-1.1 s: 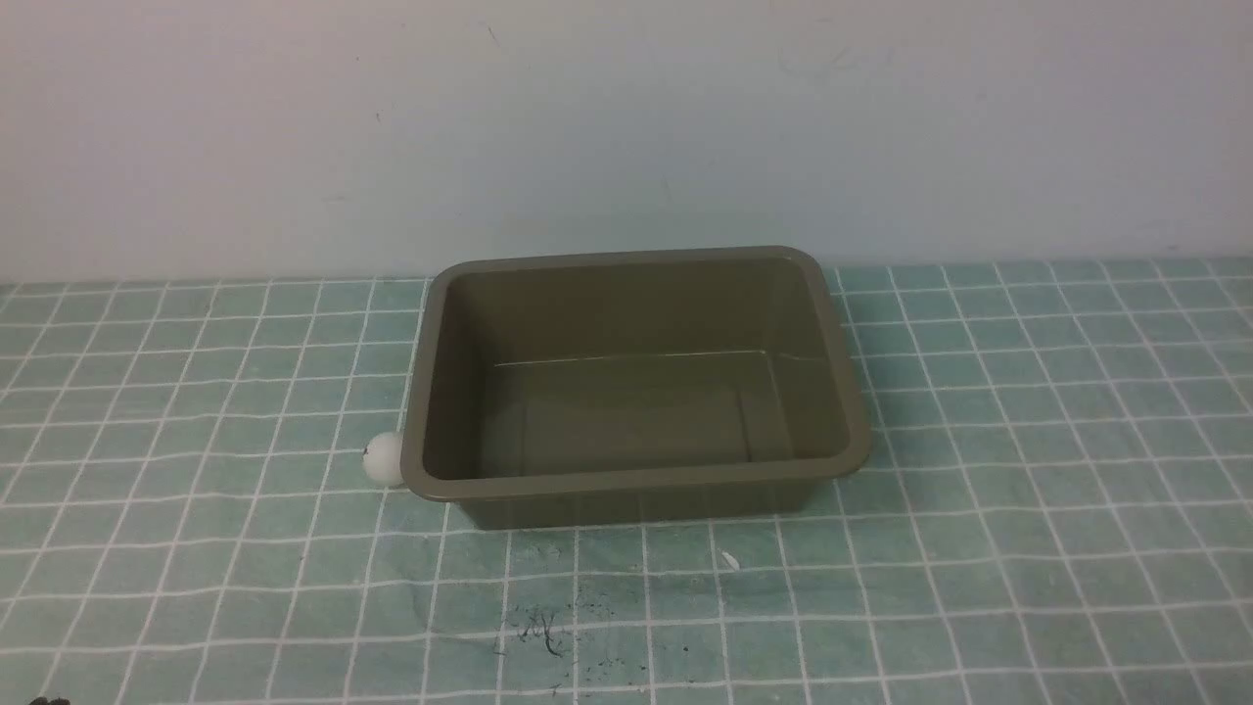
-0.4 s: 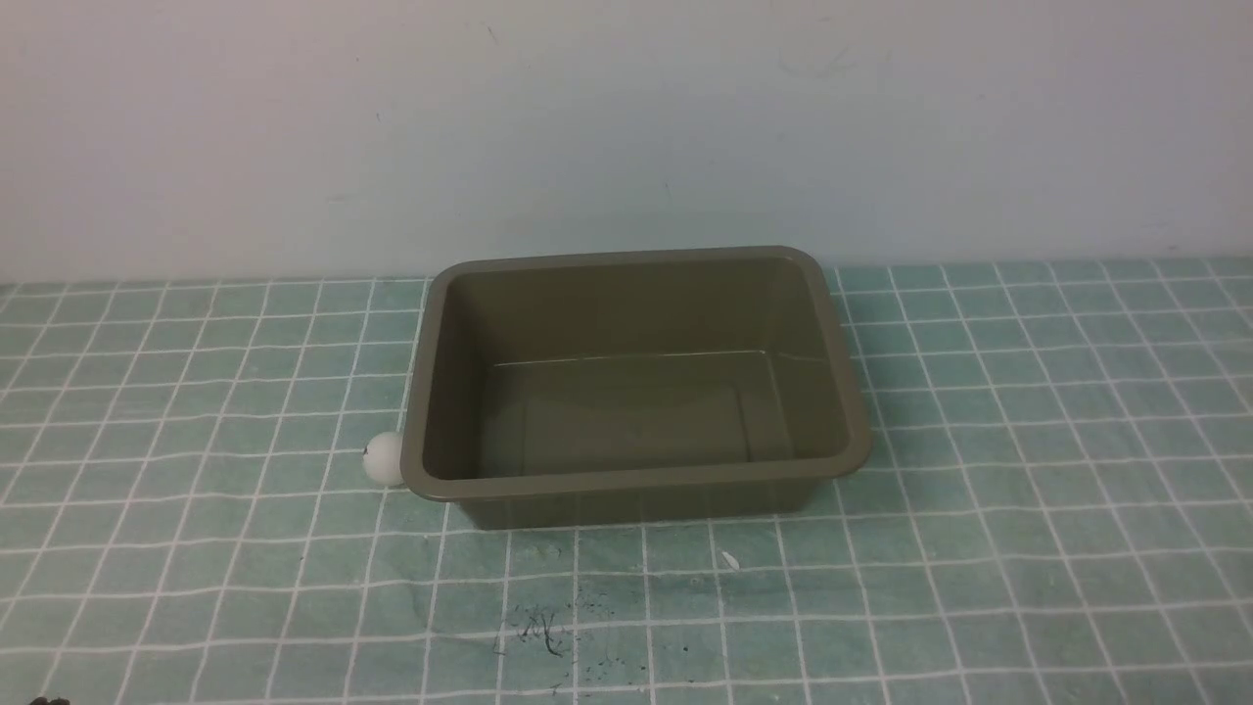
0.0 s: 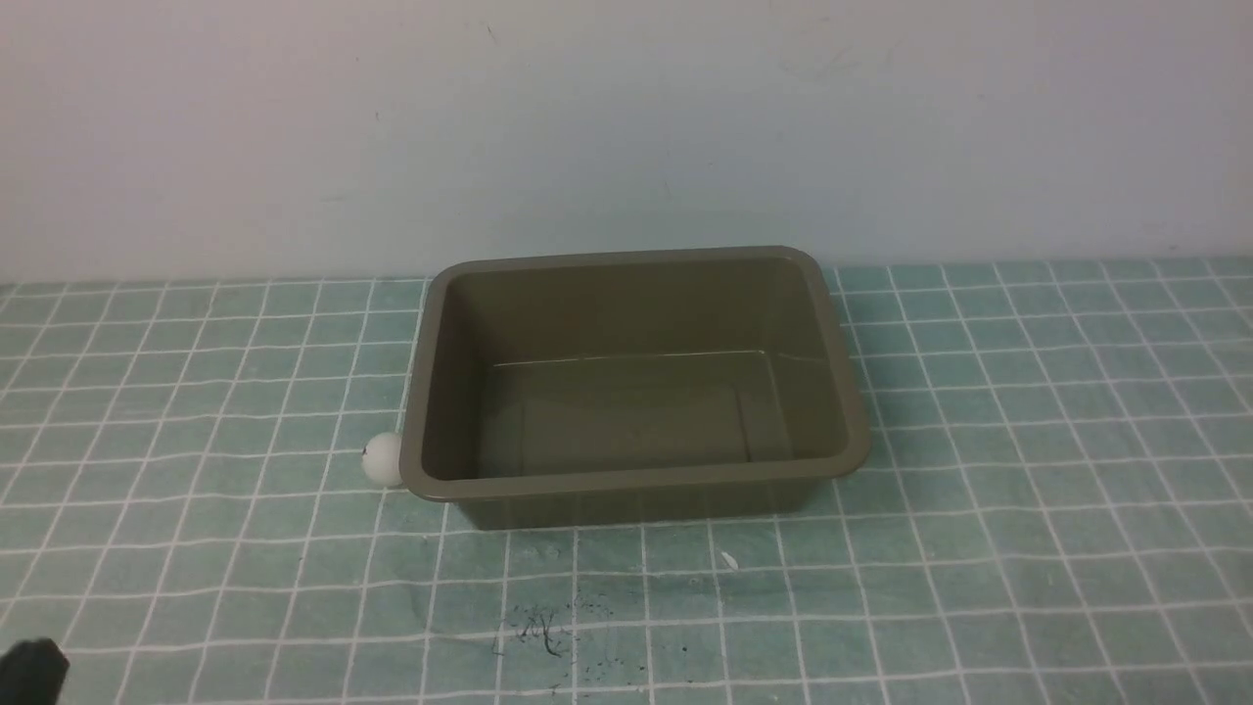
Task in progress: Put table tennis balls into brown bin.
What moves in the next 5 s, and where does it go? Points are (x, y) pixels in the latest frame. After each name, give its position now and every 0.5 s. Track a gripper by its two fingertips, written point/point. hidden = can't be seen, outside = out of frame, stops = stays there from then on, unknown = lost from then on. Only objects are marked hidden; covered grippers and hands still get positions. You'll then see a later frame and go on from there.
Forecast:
white table tennis ball: (388, 458) (388, 458) (388, 458) (388, 458) (386, 458) (379, 430) (422, 354) (556, 444) (622, 448) (681, 445) (701, 438)
robot's left gripper: (42, 668)/(42, 668) (7, 442)/(7, 442) (257, 448)/(257, 448) (337, 430)/(352, 431) (344, 445)/(410, 447) (368, 458)/(408, 459) (430, 295)/(472, 305) (457, 278)/(536, 289) (97, 177)/(97, 177) outside (25, 542)/(26, 542)

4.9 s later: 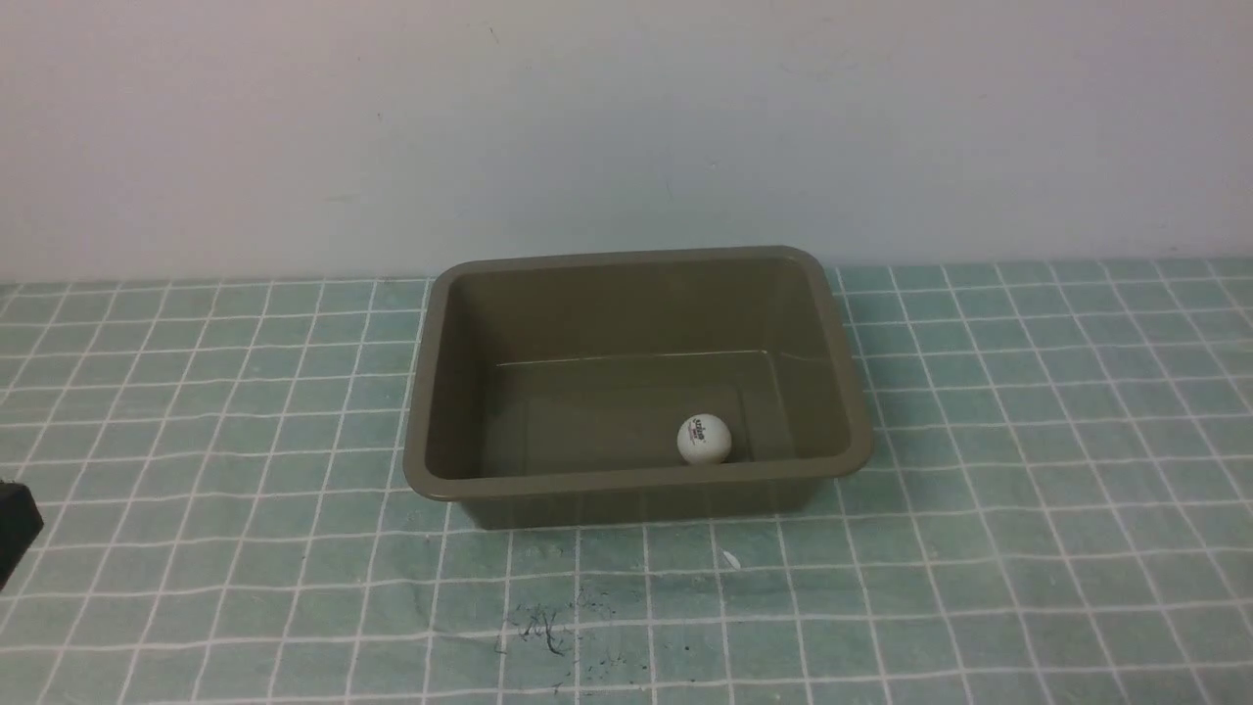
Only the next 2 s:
white table tennis ball: (705, 441) (685, 427) (671, 419) (656, 410) (644, 403)
robot's left gripper: (13, 500)/(14, 500) outside stops

